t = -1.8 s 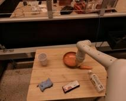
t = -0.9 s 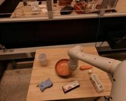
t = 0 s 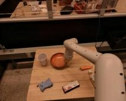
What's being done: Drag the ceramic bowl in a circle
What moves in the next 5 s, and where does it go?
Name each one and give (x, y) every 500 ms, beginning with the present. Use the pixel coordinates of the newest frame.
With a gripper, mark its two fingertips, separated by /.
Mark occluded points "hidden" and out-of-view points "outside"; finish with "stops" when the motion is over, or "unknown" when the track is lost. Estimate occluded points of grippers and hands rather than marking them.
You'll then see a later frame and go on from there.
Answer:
orange ceramic bowl: (58, 61) (66, 57) (65, 61) (64, 64) (64, 68) (60, 64) (63, 59) (71, 58) (70, 60) (67, 63) (64, 65)
robot's right gripper: (66, 65)/(65, 65) (73, 63)/(73, 63) (82, 66)/(82, 65) (81, 72)/(80, 71) (71, 74)/(70, 74) (67, 69)/(67, 69) (69, 63)/(69, 63) (77, 64)/(77, 63) (83, 69)/(82, 68) (77, 73)/(77, 72) (70, 74)/(70, 73)

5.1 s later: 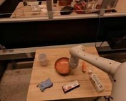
orange ceramic bowl: (63, 66) (64, 61) (70, 59) (74, 61) (70, 66) (62, 67) (63, 65) (63, 64) stops
robot's right gripper: (70, 73)/(69, 72) (68, 65)/(68, 65) (75, 64)/(75, 64) (81, 68)/(80, 68) (76, 74)/(75, 73) (68, 74)/(67, 73) (69, 71)/(68, 70) (71, 70)/(70, 70) stops

